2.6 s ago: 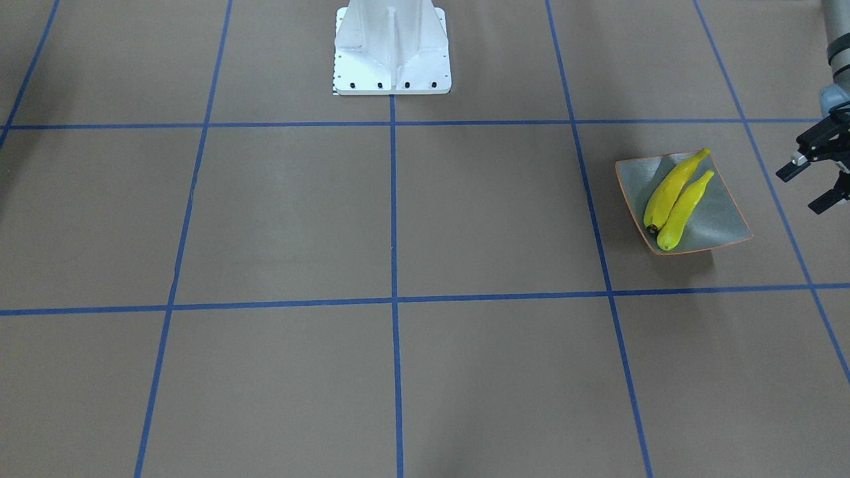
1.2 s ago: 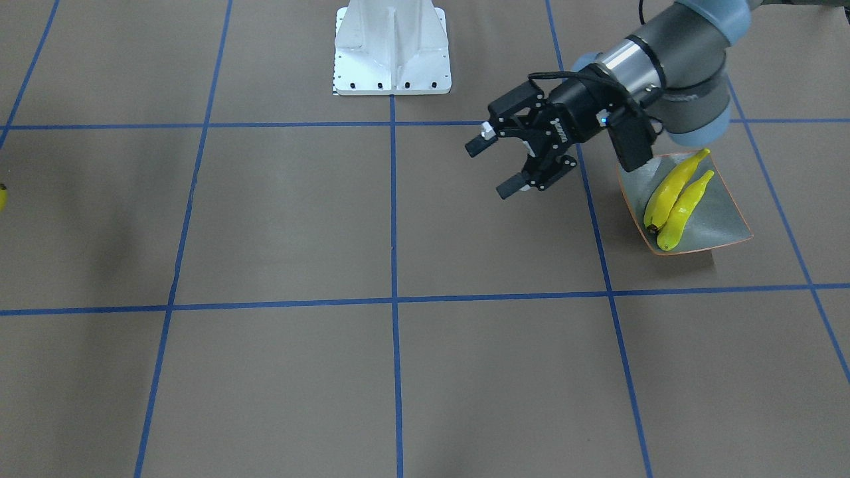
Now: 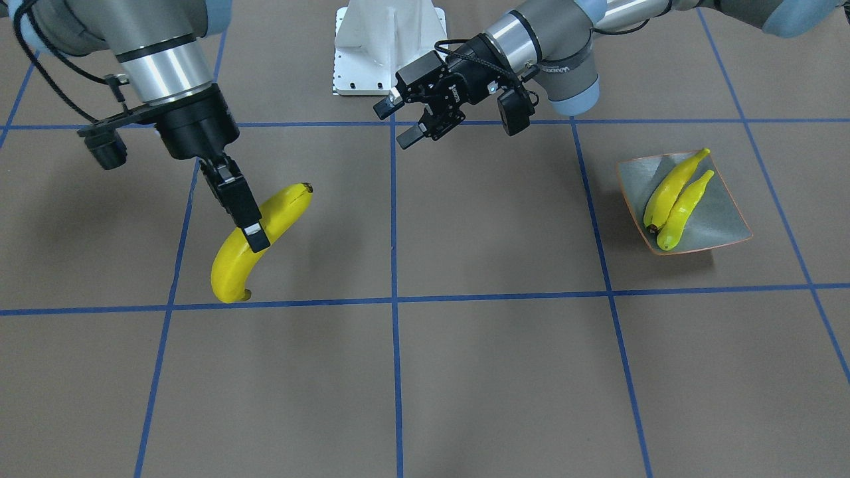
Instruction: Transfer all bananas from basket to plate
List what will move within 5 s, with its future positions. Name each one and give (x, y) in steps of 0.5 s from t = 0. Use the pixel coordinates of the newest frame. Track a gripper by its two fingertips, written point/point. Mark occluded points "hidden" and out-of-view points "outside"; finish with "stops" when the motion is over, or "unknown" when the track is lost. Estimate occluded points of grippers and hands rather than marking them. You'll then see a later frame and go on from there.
yellow banana: (254, 242) (289, 209) (322, 179) (333, 169) (344, 161) (350, 164) (356, 166) (368, 169) (422, 173) (477, 176) (596, 194)
robot's left gripper: (400, 144)/(379, 115) (395, 142)/(375, 113) (395, 145)/(375, 115) (391, 144)/(373, 115) (390, 142)/(372, 113) (387, 142)/(371, 117) (380, 138)/(371, 123) (384, 140)/(375, 126) (402, 142)/(393, 128) (494, 151)/(483, 136) (626, 180)/(611, 164)
robot's right gripper: (260, 248)/(252, 237) (314, 221)/(304, 211) (332, 181)/(321, 173) (345, 167)/(333, 161) (356, 160)/(343, 154) (361, 157)/(348, 152) (362, 157)/(349, 152) (362, 159)/(341, 153) (338, 152)/(302, 148) (229, 191)/(186, 181) (91, 210)/(38, 198)

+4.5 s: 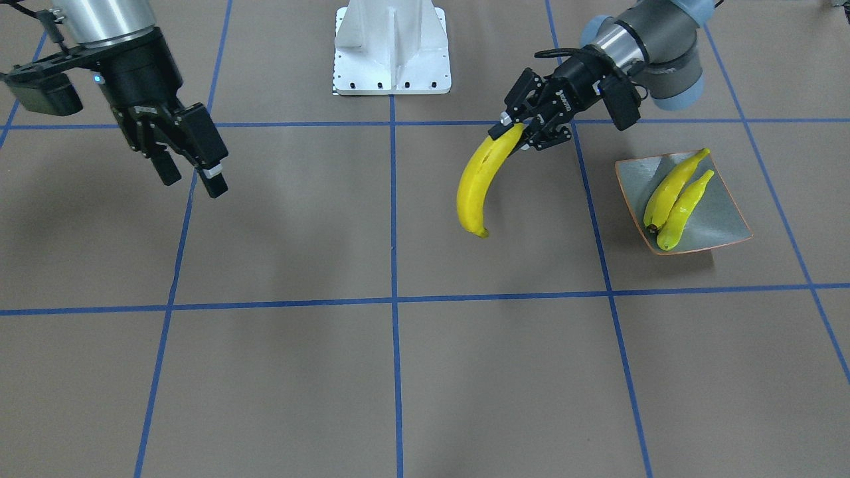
yellow banana: (481, 177) (605, 196) (730, 215) (764, 215) (754, 210) (725, 204) (713, 200) (705, 198) stops
robot's left gripper: (502, 153)/(491, 138) (638, 182)/(623, 167) (770, 195)/(751, 180) (802, 188)/(781, 176) (774, 188)/(757, 176) (763, 189)/(743, 172) (761, 203)/(723, 168) (743, 228)/(699, 190) (739, 238)/(694, 201) stops
robot's right gripper: (219, 194)/(176, 183) (80, 210)/(26, 199) outside outside outside outside outside outside outside outside outside

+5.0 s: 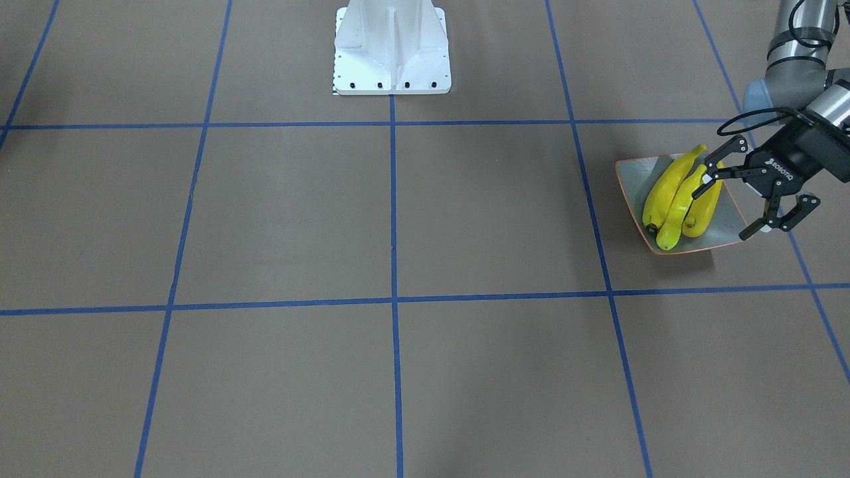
yellow banana: hidden hidden hidden hidden hidden hidden hidden hidden hidden (230, 231) (297, 202)
robot's left gripper: (739, 236)/(695, 199) (739, 235)/(694, 197) (739, 235)/(694, 197) (741, 239)/(697, 202) (738, 242)/(695, 206) (691, 237)/(654, 201) (608, 208)/(578, 171) (494, 189)/(465, 150) (420, 164)/(391, 122) (404, 156)/(375, 113) (390, 146)/(362, 101)
robot's right gripper: outside outside outside outside outside outside outside outside (90, 253)/(76, 249) (255, 224)/(239, 223) (345, 190)/(329, 191)

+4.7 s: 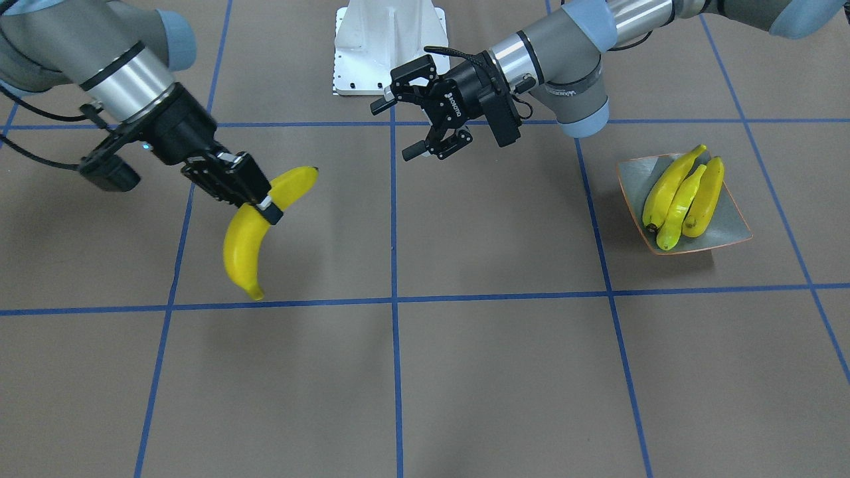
yellow banana: (256, 224) (319, 191) (348, 172) (361, 166) (386, 171) (414, 176) (524, 171) (634, 165) (657, 170) (663, 176) (661, 180)
robot's left gripper: (401, 153)/(372, 110) (389, 144)/(360, 100) (387, 143)/(360, 103) (373, 132)/(361, 114) (380, 137)/(368, 120) (471, 165)/(459, 149) (585, 172)/(571, 158) (658, 153)/(643, 140) (678, 157)/(664, 146) (686, 166)/(670, 154) (699, 171)/(662, 143)
robot's right gripper: (294, 213)/(278, 212) (358, 177)/(342, 178) (370, 158)/(354, 161) (375, 155)/(359, 158) (365, 145)/(327, 158) (246, 201)/(204, 205) (100, 241)/(47, 241) outside outside outside outside

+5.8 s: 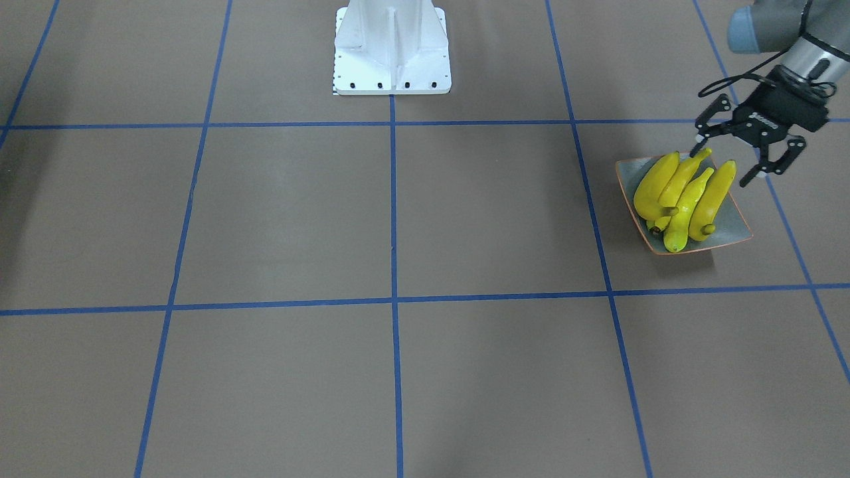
robot's left gripper: (789, 190)/(737, 165) outside outside outside outside outside stops

